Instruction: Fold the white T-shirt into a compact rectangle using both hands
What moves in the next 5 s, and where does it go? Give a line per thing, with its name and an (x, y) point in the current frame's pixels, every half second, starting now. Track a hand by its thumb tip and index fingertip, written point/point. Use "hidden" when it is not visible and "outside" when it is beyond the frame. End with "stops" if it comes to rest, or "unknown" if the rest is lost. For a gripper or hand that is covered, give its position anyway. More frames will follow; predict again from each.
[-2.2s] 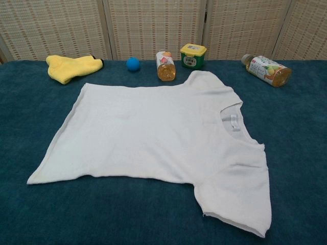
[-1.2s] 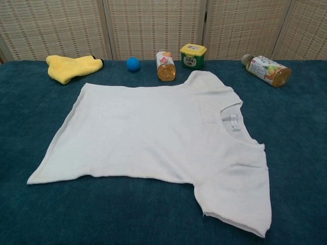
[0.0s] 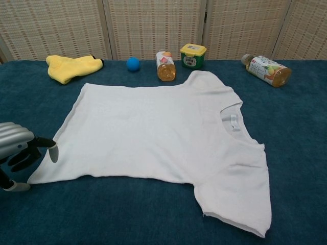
left robot hand: (29, 187)/(55, 161) (35, 182)/(56, 159) (43, 172)/(57, 158) (48, 163)/(53, 160) (43, 159)/(45, 158) (40, 158)/(39, 157) (39, 158)/(38, 158) stops
right robot hand: outside outside outside outside (326, 117)/(324, 80) (311, 160)/(291, 127) (289, 188)/(263, 162) (275, 187)/(257, 167) (268, 184)/(255, 168) (261, 180)/(252, 169) (259, 176)/(255, 171)

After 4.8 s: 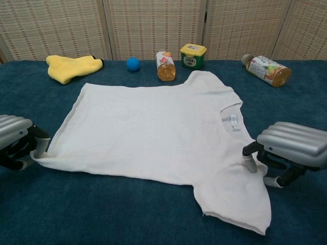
white T-shirt: (165, 139) (165, 139) (169, 138) (175, 149) (178, 161) (176, 176) (170, 187) (170, 176) (167, 173) (163, 168) (163, 165)
left robot hand: (36, 158)/(37, 157) (38, 156)/(38, 155) (27, 148)/(27, 145) outside outside outside outside outside (31, 139)/(31, 136) (45, 134)/(46, 132) (54, 128)/(55, 126)
right robot hand: (260, 179)/(254, 171) (259, 172)/(257, 169) (273, 163)/(271, 159) (318, 174)/(316, 169) outside outside outside outside (307, 164)/(304, 160) (283, 156)/(281, 151) (280, 148)/(278, 143)

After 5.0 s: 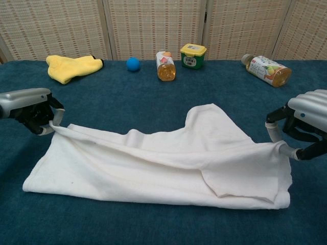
white T-shirt: (163, 165) (161, 162) (161, 160) (160, 158) (158, 157) (156, 157) (154, 156) (153, 156) (156, 157) stops
left robot hand: (54, 128)/(55, 126) (56, 129)/(56, 127) (55, 130)/(55, 127) (54, 129)/(54, 127) (52, 128)/(53, 126) (48, 127)/(49, 125) (42, 123)/(43, 120) (39, 121)/(45, 104) (32, 123)/(47, 84) (15, 122)/(27, 78) (10, 123)/(21, 78)
right robot hand: (280, 148)/(278, 143) (272, 141)/(271, 136) (270, 133)/(268, 128) (263, 127)/(261, 122) (260, 128)/(258, 122) (255, 128)/(249, 116) (255, 130)/(239, 94) (261, 126)/(242, 75) (263, 132)/(247, 88) (258, 163)/(248, 138) (254, 173)/(247, 157)

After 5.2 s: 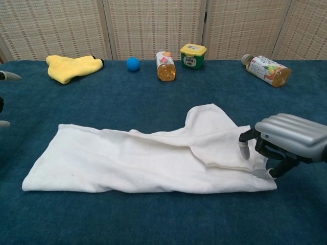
left robot hand: (10, 124)/(21, 79) (6, 123)/(16, 78) (1, 121)/(10, 75) (0, 123)/(4, 77) (0, 125)/(3, 79) outside outside outside outside (0, 127)/(1, 82) (0, 128)/(2, 83)
right robot hand: (253, 173)/(247, 158) (244, 157)/(242, 153) (233, 114)/(231, 109) (225, 106)/(223, 101) (223, 103)/(221, 96) (223, 98)/(216, 81) (220, 109)/(212, 92) (217, 112)/(210, 99) (216, 110)/(212, 103) (217, 109)/(215, 103) (228, 116)/(223, 111)

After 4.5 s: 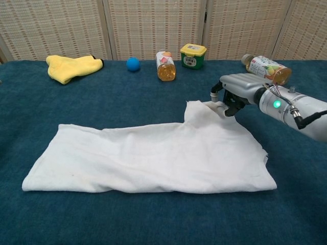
white T-shirt: (156, 155) (155, 156) (153, 158) stops
left robot hand: (0, 127)/(1, 82) (0, 128)/(2, 83) (0, 128)/(4, 84) (0, 128)/(5, 83) (0, 127)/(6, 82) (0, 126)/(6, 81) (0, 127)/(4, 82) (0, 126)/(13, 81) (6, 136)/(35, 102) (22, 144)/(54, 118) (36, 150)/(68, 129)
right robot hand: (217, 109)/(215, 103) (228, 116)/(223, 111) (241, 130)/(233, 124) (249, 139)/(230, 125) (249, 140)/(223, 122) (233, 142)/(211, 130) (218, 151)/(199, 146) (241, 113)/(220, 104) (280, 95)/(258, 75) (302, 95)/(279, 72) (314, 96)/(291, 73)

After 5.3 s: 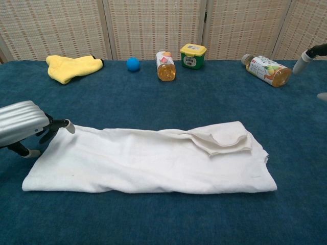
white T-shirt: (153, 159) (153, 159) (153, 159) (153, 159) (153, 159) (153, 159) (146, 158) (112, 156) (69, 155) (64, 156) (77, 153)
left robot hand: (40, 153)/(73, 133) (47, 152)/(79, 132) (49, 151)/(76, 136) (52, 145)/(74, 137) (52, 145)/(64, 140) (52, 144)/(59, 143) (39, 142)/(46, 140) (12, 138)/(15, 133) outside (0, 128)/(1, 124) (31, 117)/(35, 113)
right robot hand: (318, 96)/(295, 73) (323, 94)/(300, 70) (325, 95)/(302, 72) (325, 97)/(303, 74) (325, 98)/(303, 75) (326, 98)/(304, 74) (326, 96)/(304, 73) (323, 94)/(301, 71) (321, 93)/(300, 68) (325, 90)/(309, 64) outside

